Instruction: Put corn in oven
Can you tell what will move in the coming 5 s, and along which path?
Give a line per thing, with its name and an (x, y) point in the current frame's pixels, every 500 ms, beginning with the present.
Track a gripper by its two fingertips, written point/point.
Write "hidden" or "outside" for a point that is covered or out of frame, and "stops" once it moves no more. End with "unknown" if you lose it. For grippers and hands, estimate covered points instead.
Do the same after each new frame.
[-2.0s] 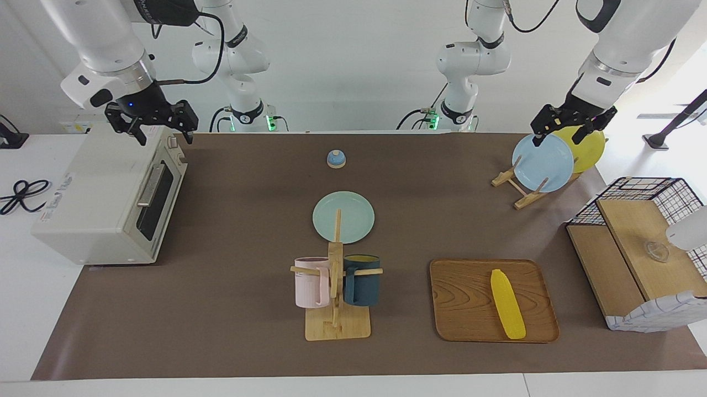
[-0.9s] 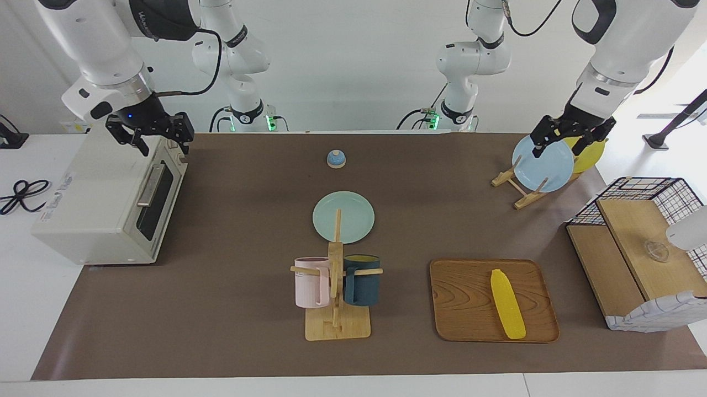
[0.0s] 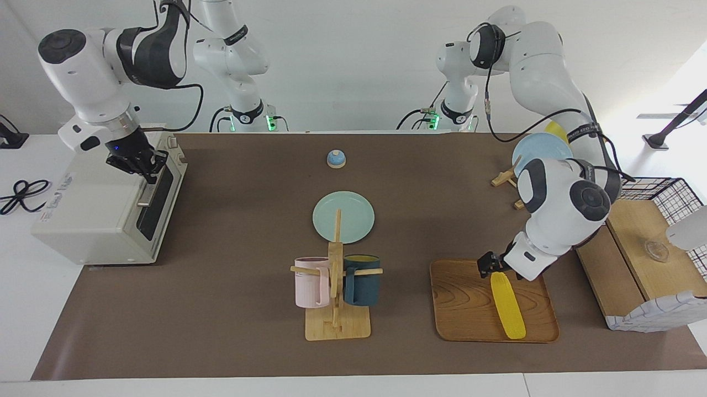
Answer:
yellow corn cob: (507, 303) (507, 303) (505, 302) (477, 285) (418, 249) (359, 213) (348, 219) stops
robot's left gripper: (486, 285)/(520, 286) (488, 303)/(520, 304) (496, 308)/(516, 309) (479, 285)/(499, 285) (403, 220)/(422, 219) (348, 213)/(365, 214) (336, 222)/(353, 222) (343, 219)/(372, 219) (424, 209)/(454, 202) (514, 188)/(547, 183) (524, 150)/(559, 146)
robot's right gripper: (148, 184)/(149, 184) (146, 190)/(146, 190) (156, 191)/(156, 191) (180, 201)/(181, 201) (182, 201)/(182, 201) (166, 190)/(166, 190) (157, 191)/(157, 191) (152, 190)/(152, 190) stops

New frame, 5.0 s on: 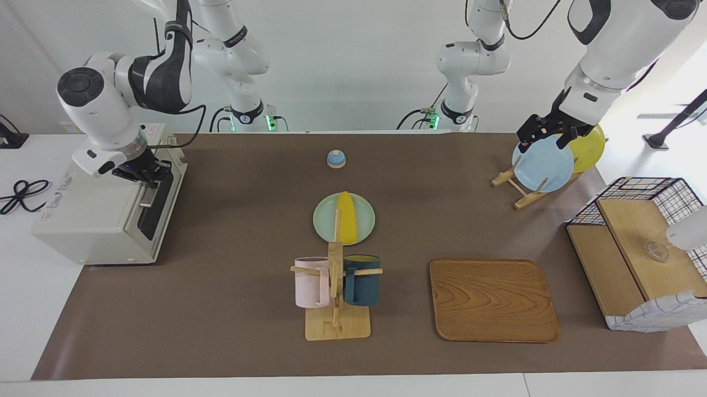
yellow corn cob: (347, 218) (347, 218) (347, 218) (347, 218) (347, 218) (347, 218) (347, 218) (347, 218) (345, 218) (302, 208) (258, 199)
light green plate: (344, 217) (344, 217) (344, 217) (344, 217) (344, 217) (344, 217) (344, 217) (344, 217) (342, 217) (305, 208) (265, 200)
oven door with glass window: (159, 198) (168, 201) (178, 204) (186, 210) (193, 217) stops
robot's left gripper: (524, 151)/(559, 146) (521, 149)/(556, 145) (530, 147)/(566, 143) (529, 135)/(565, 131) (530, 146)/(565, 141) (530, 148)/(565, 143) stops
robot's right gripper: (153, 185)/(154, 185) (176, 189)/(176, 189) (204, 201)/(205, 201) (219, 207)/(219, 207) (233, 207)/(233, 207) (306, 196)/(306, 196) (371, 206)/(374, 206) (369, 223)/(380, 223) (369, 219)/(371, 219) (349, 206)/(350, 206) (283, 198)/(284, 198)

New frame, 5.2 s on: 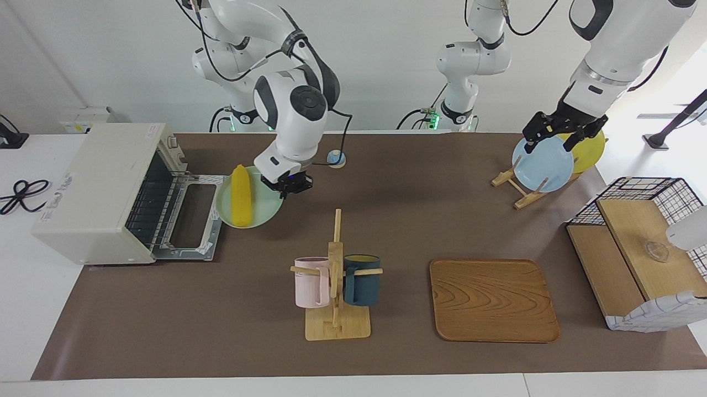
yellow corn cob: (241, 196) (168, 200) (154, 200) (145, 201) (148, 197) (152, 197) (152, 197) (152, 197) (152, 197) (152, 197) (142, 197)
light green plate: (249, 197) (177, 203) (163, 203) (151, 204) (152, 200) (153, 200) (154, 200) (154, 200) (154, 200) (154, 200) (143, 198)
oven door with glass window: (193, 217) (193, 217) (193, 217) (193, 217) (193, 217) (193, 217) (193, 217) (193, 217) (193, 217) (193, 217) (180, 207)
robot's right gripper: (259, 196)/(260, 196) (207, 199)/(208, 199) (191, 201)/(192, 201) (180, 200)/(181, 200) (178, 200)/(182, 200) (187, 201)/(193, 201) (245, 209)/(245, 209) (236, 213)/(236, 213) (236, 207)/(237, 207) (228, 204)/(228, 204) (215, 192)/(215, 192)

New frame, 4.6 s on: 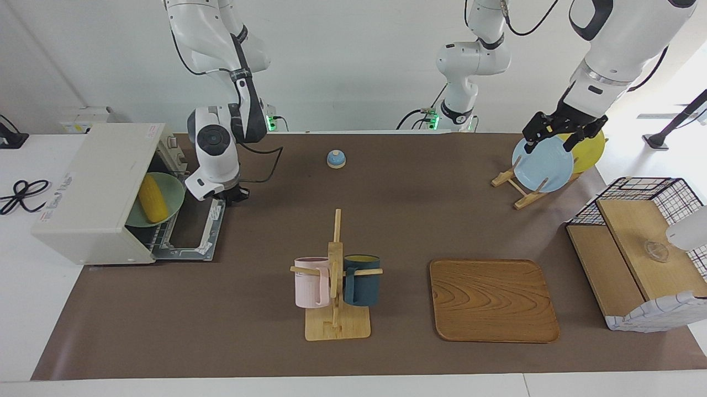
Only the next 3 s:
yellow corn cob: (152, 197) (137, 196) hidden hidden hidden hidden hidden
light green plate: (154, 200) (138, 198) hidden hidden hidden hidden hidden
oven door with glass window: (193, 217) (174, 203) (165, 200) (159, 198) stops
robot's right gripper: (227, 202)/(227, 202) (202, 186)/(202, 186) (149, 174)/(151, 174) (148, 169)/(150, 169) (156, 161)/(161, 161) (152, 154)/(180, 152) (140, 148)/(182, 145)

